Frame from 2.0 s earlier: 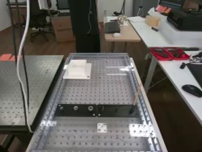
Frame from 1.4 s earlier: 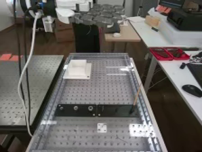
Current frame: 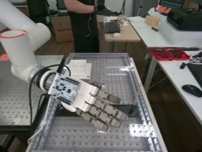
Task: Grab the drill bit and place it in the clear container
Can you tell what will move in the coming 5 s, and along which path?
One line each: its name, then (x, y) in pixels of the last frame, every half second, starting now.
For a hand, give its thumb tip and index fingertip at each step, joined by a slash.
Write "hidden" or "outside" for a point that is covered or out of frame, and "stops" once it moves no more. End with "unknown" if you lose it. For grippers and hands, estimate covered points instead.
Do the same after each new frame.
five-fingered robot hand: (104, 87)/(120, 101) (111, 92)/(119, 100) (113, 96)/(120, 105) (116, 97)/(123, 105) (116, 99)/(122, 107) (115, 101)/(121, 109) (116, 102)/(121, 110) (117, 103)/(121, 110) (117, 104)/(121, 110) stops
black-gloved human hand: (111, 12)/(118, 14) (112, 15)/(116, 18) (113, 17)/(118, 20) (114, 18)/(118, 20) (114, 19)/(118, 21) (114, 20)/(118, 22) (114, 20)/(118, 23) (115, 21)/(118, 24) stops

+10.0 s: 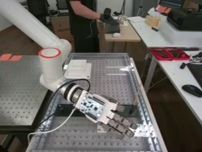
five-fingered robot hand: (118, 104)/(122, 109) (119, 105)/(122, 109) (120, 102)/(123, 106) (120, 85)/(123, 88) (113, 63)/(116, 67) (108, 49)/(111, 52) (110, 54)/(113, 56) (115, 57)/(119, 59) (118, 55)/(122, 57) (118, 55)/(123, 57) (116, 55)/(125, 57)
black-gloved human hand: (116, 21)/(118, 23) (116, 21)/(119, 23) (117, 17)/(120, 19) (115, 7)/(118, 9) (111, 1)/(114, 3) (109, 1)/(112, 3) (110, 4)/(113, 6) stops

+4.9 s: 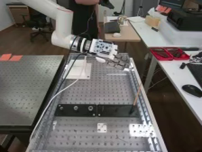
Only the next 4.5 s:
five-fingered robot hand: (117, 55)/(125, 57) (114, 52)/(124, 55) (110, 45)/(124, 47) (106, 36)/(123, 35) (102, 27)/(122, 23) (102, 25)/(122, 20) (103, 25)/(123, 19) (104, 24)/(125, 19) stops

